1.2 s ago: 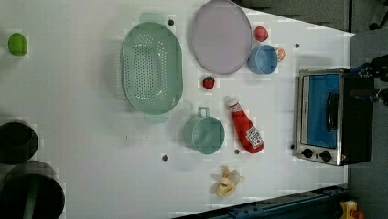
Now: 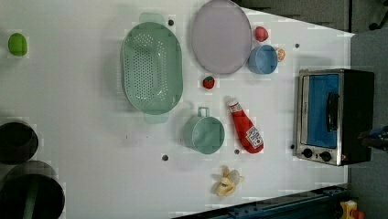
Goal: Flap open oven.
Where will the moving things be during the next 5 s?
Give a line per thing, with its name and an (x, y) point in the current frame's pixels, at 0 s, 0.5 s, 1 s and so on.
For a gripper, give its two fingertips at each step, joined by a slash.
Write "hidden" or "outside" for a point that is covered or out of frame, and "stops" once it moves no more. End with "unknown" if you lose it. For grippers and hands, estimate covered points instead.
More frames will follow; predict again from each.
blue oven door with black handle: (321, 111) (321, 111) (321, 111) (321, 111) (321, 111) (321, 111) (320, 111) (318, 111) (308, 111) (298, 110) (292, 110)
robot gripper: (359, 136)/(362, 142) (356, 129)/(359, 135) (352, 116)/(354, 121) (344, 115)/(344, 120) (338, 114)/(338, 119) (332, 113)/(332, 117) (327, 111)/(327, 116) (320, 110)/(321, 114) (298, 109)/(298, 114) (275, 112)/(276, 116) (273, 111)/(273, 116)

